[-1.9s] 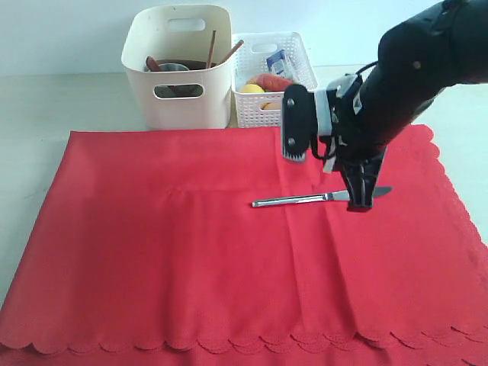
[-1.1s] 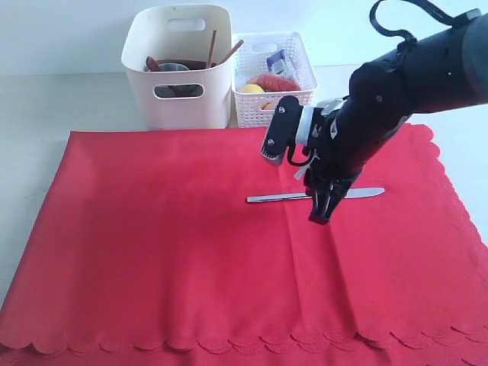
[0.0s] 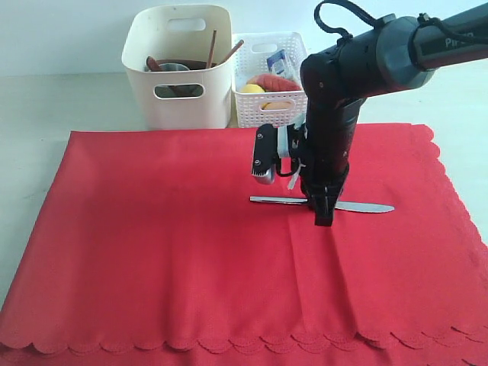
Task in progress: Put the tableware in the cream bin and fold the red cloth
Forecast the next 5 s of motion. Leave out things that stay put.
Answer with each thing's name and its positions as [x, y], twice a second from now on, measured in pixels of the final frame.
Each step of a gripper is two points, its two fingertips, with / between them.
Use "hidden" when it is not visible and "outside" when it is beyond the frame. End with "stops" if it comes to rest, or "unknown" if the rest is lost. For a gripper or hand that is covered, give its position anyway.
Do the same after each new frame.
silver table knife: [322, 204] [313, 173] [210, 81] [145, 50] [149, 24] [159, 8] [163, 26] [150, 67] [148, 75] stops
robot's right gripper: [318, 210]/[318, 203] [305, 175]/[306, 168] [209, 85]/[213, 78] [131, 41]/[137, 34] [128, 3]/outside outside outside outside outside [386, 108]/[386, 108] [321, 147]/[321, 146]

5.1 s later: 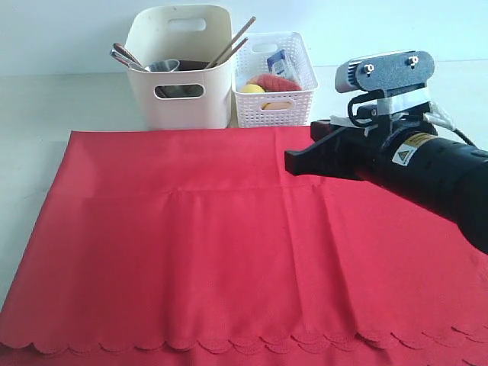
red scalloped cloth: [248, 248] [248, 248] [248, 248] [248, 248] [248, 248] [248, 248] [248, 248] [231, 249] [206, 250] [211, 241] [270, 239]
robot's left gripper: outside outside outside outside outside [16, 214]/[62, 209] [53, 224]/[99, 223] [54, 224]/[57, 224] [15, 206]/[19, 206] [100, 147]/[104, 148] [315, 136]/[319, 138]
robot's right gripper: [313, 131]/[314, 131] [349, 144]/[349, 144] [355, 180]/[356, 180] [346, 192]/[346, 192] [344, 195]/[344, 195] [344, 202]/[344, 202] [342, 207]/[343, 207] [342, 207]/[343, 206] [343, 206]/[343, 206] [351, 158]/[351, 158] outside

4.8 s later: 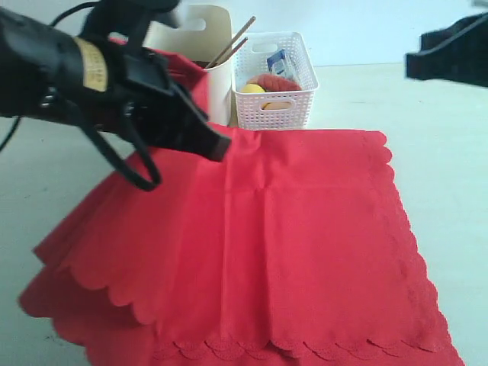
red scalloped cloth: [244, 234] [309, 246] [324, 250] [337, 251] [342, 252] stops
robot's left gripper: [225, 129]/[229, 131] [390, 156]/[394, 158] [423, 172]/[442, 185] [356, 120]/[396, 152] [279, 193]/[281, 194] [263, 223]/[265, 225] [263, 223]/[264, 225] [263, 223]/[264, 225] [264, 223]/[265, 224] [263, 222]/[264, 224] [263, 165]/[264, 166]
robot's right gripper: [432, 34]/[432, 34] outside outside outside [382, 134]/[382, 134] [316, 234]/[316, 234] [372, 271]/[372, 271] [366, 169]/[367, 169] [357, 243]/[357, 243] [455, 171]/[456, 171] [338, 193]/[338, 193]

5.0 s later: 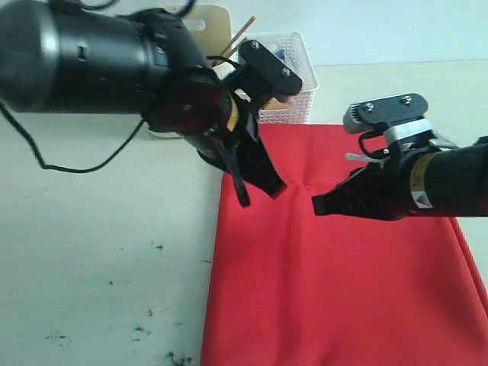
red scalloped cloth: [342, 252] [393, 249] [426, 248] [429, 243] [426, 234] [422, 224] [410, 192] [400, 170] [401, 161] [404, 153] [405, 146]
robot's left gripper: [263, 165]/[264, 166] [148, 120]/[150, 120] [127, 114]/[129, 115] [127, 113]/[129, 114] [126, 116]/[128, 117] [124, 119]/[126, 120] [123, 123]/[125, 124] [123, 123]/[124, 124] [120, 128]/[122, 128] stops
robot's right gripper: [338, 193]/[338, 193] [352, 218]/[352, 218] [451, 196]/[451, 196] [408, 208]/[408, 208] [407, 201]/[407, 201] [448, 175]/[449, 175] [432, 181]/[432, 181] [403, 143]/[404, 143] [448, 165]/[448, 164] [451, 130]/[451, 130] [427, 143]/[427, 143]

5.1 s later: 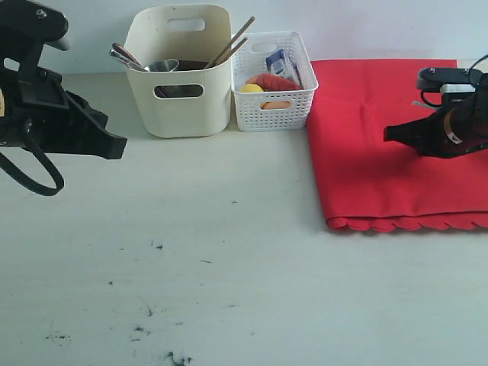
red scalloped cloth: [404, 145] [397, 130] stops
robot's left gripper: [120, 128]/[122, 128] [121, 127]/[123, 128] [114, 124]/[116, 125] outside/[1, 147] outside outside outside outside stops
robot's right gripper: [420, 150]/[420, 150] [404, 126]/[404, 126] [454, 50]/[454, 50] outside outside outside outside outside outside outside outside

